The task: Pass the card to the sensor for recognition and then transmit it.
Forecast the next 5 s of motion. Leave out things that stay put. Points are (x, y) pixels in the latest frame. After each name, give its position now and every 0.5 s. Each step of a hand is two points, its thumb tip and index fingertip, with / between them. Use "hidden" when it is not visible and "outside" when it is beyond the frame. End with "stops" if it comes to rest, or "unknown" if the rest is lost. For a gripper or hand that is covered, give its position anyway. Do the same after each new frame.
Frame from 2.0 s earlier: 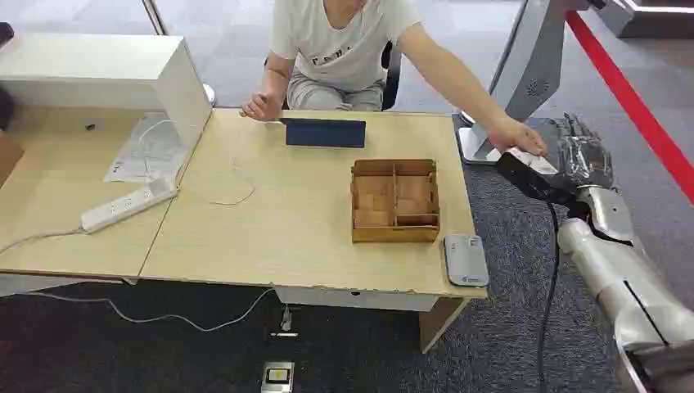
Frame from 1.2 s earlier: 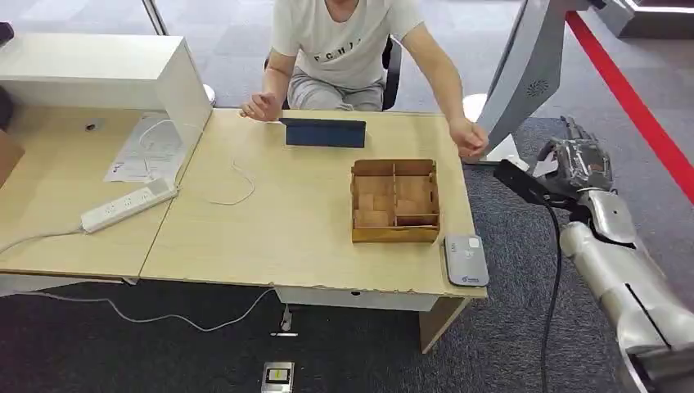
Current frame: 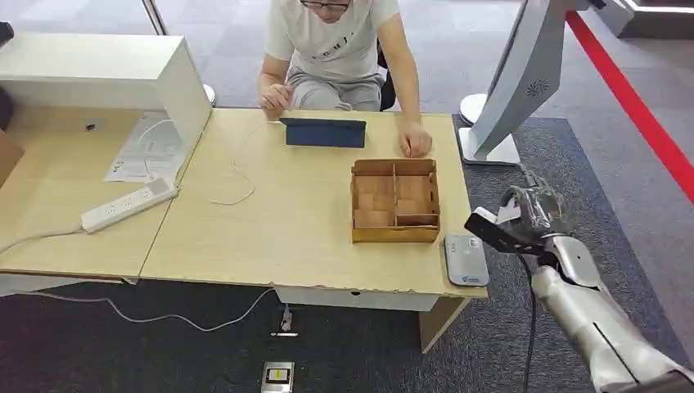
white ID card: (511, 213) (501, 224) (492, 235) (489, 244) (491, 249) (480, 213) (457, 131) (451, 145) (459, 134) (448, 137) (440, 139)
robot hand: (507, 218)/(503, 204) (498, 230)/(494, 215) (489, 241)/(485, 227) (486, 249)/(482, 235) (488, 254)/(482, 241) (477, 219)/(470, 206) (455, 139)/(446, 123) (452, 150)/(440, 137) (459, 139)/(449, 125) (448, 142)/(437, 128) (444, 152)/(432, 132)
human hand on the left: (290, 92)/(286, 105) (292, 95)/(289, 109) (295, 97)/(291, 113) (296, 98)/(291, 114) (297, 99)/(291, 115) (296, 99)/(291, 114) (298, 102)/(295, 115) (303, 105)/(317, 115) (300, 96)/(303, 105) (237, 98)/(231, 106) (237, 98)/(231, 106)
human hand on the right: (403, 150)/(411, 155) (402, 150)/(411, 155) (402, 150)/(410, 155) (401, 150)/(410, 155) (400, 150)/(409, 155) (400, 150)/(409, 155) (401, 150)/(409, 156) (400, 149)/(409, 155) (400, 147)/(409, 153) (388, 96)/(396, 107) (429, 136)/(441, 131)

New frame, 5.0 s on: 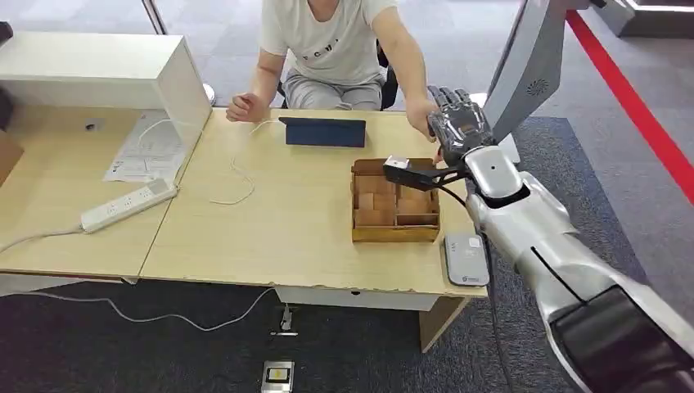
white ID card: (440, 139) (431, 136) (408, 129) (394, 137) stops
robot hand: (444, 152)/(432, 132) (430, 153)/(426, 116) (420, 144)/(435, 84) (465, 164)/(478, 102) (479, 177)/(497, 118) (460, 196)/(474, 138) (435, 218)/(442, 160) (420, 232)/(421, 175) (419, 233)/(418, 180) (418, 233)/(414, 186) (409, 233)/(403, 190)
human hand on the left: (237, 98)/(231, 106) (240, 99)/(235, 107) (242, 99)/(237, 107) (242, 99)/(238, 107) (241, 101)/(246, 111) (242, 104)/(247, 115) stops
human hand on the right: (429, 136)/(441, 131) (426, 128)/(439, 130) (395, 121)/(414, 131) (385, 132)/(399, 147) (386, 137)/(395, 150) stops

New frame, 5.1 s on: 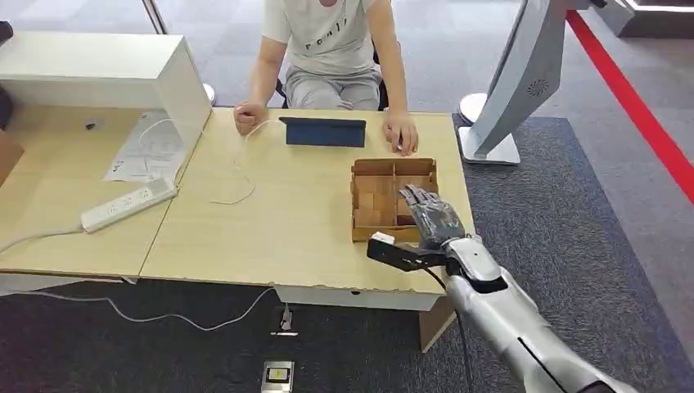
robot hand: (408, 233)/(400, 191) (410, 231)/(401, 188) (414, 228)/(407, 185) (416, 227)/(409, 184) (418, 227)/(413, 187) (420, 227)/(415, 189) (420, 227)/(414, 192) (417, 227)/(411, 194) (415, 230)/(409, 213) (415, 233)/(410, 227) (415, 235)/(411, 228)

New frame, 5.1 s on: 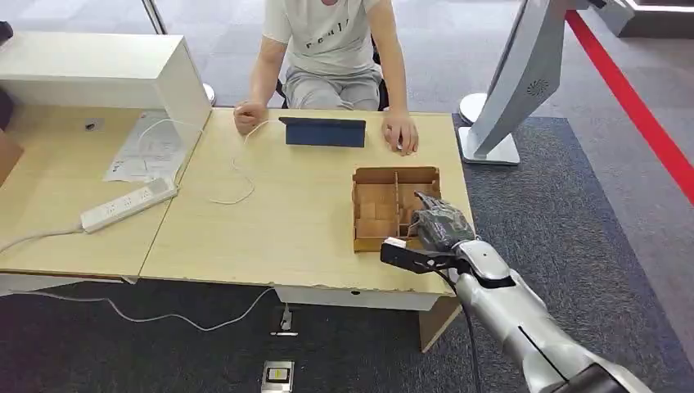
pinkish-brown card: (418, 230) (419, 230) (419, 211) (417, 191) (413, 162) (413, 136) (423, 140) (415, 117) (409, 123) (406, 130) (404, 129)
robot hand: (415, 236)/(411, 228) (416, 236)/(412, 228) (420, 212)/(413, 200) (418, 192)/(412, 181) (414, 162)/(407, 150) (415, 136)/(408, 122) (425, 144)/(419, 127) (416, 157)/(418, 108) (553, 220)/(561, 170) (657, 266)/(668, 220) outside
human hand on the right: (386, 137)/(395, 150) (386, 137)/(395, 150) (386, 137)/(395, 150) (384, 137)/(393, 149) (384, 134)/(393, 144) (393, 126)/(401, 135) (411, 129)/(421, 133) (409, 114)/(421, 124) (401, 119)/(415, 132) (396, 125)/(411, 139) (395, 125)/(410, 138)

